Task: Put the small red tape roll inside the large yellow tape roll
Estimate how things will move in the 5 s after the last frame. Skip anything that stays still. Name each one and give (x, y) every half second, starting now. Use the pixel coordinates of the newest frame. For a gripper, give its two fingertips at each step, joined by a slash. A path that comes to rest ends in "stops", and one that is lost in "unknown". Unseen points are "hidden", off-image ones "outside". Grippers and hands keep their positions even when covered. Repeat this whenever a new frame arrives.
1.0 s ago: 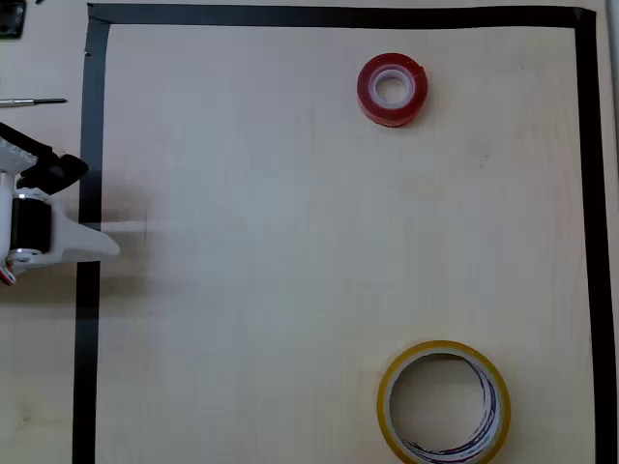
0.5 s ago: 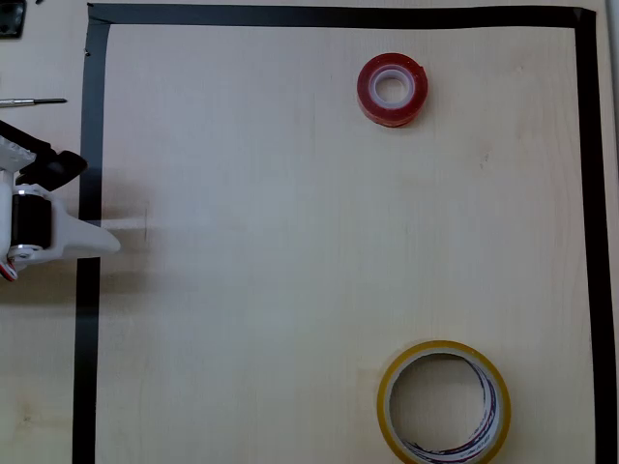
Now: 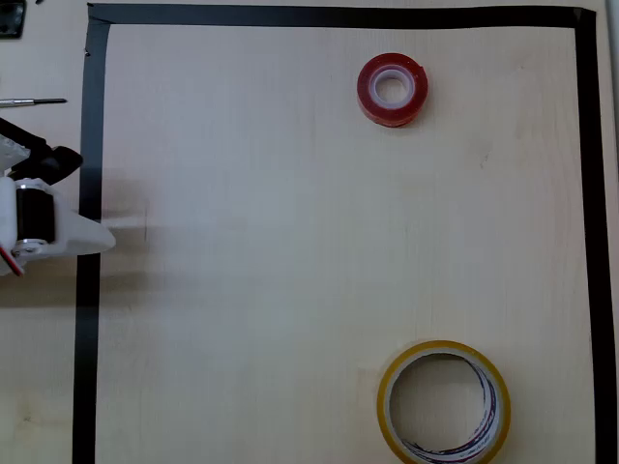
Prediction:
small red tape roll: (392, 90) (392, 90) (392, 90) (392, 90) (392, 90) (392, 90) (392, 90) (385, 96) (366, 110) (345, 119) (336, 126)
gripper: (109, 243)/(109, 243) (155, 176)/(155, 176) (223, 140)/(223, 140) (302, 115)/(302, 115) (345, 94)/(345, 94) (358, 90)/(363, 86) (372, 101)/(388, 91) (364, 104)/(380, 95) (320, 120)/(337, 112) (301, 138)/(318, 132) (301, 144)/(313, 139)

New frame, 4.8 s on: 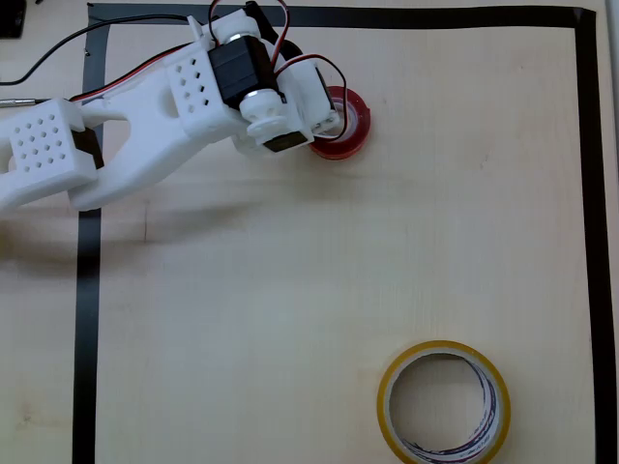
small red tape roll: (337, 123) (336, 134) (363, 170) (401, 258) (422, 314) (443, 369) (461, 421) (438, 412) (417, 404) stops
gripper: (300, 140)/(320, 132) (301, 143)/(313, 139) (330, 183)/(342, 179) (371, 270)/(384, 267) (421, 364)/(433, 362) (433, 412)/(445, 411) (429, 426)/(445, 426) (428, 424)/(445, 424) (362, 331)/(362, 331) (212, 231)/(212, 231) (135, 257)/(135, 257)

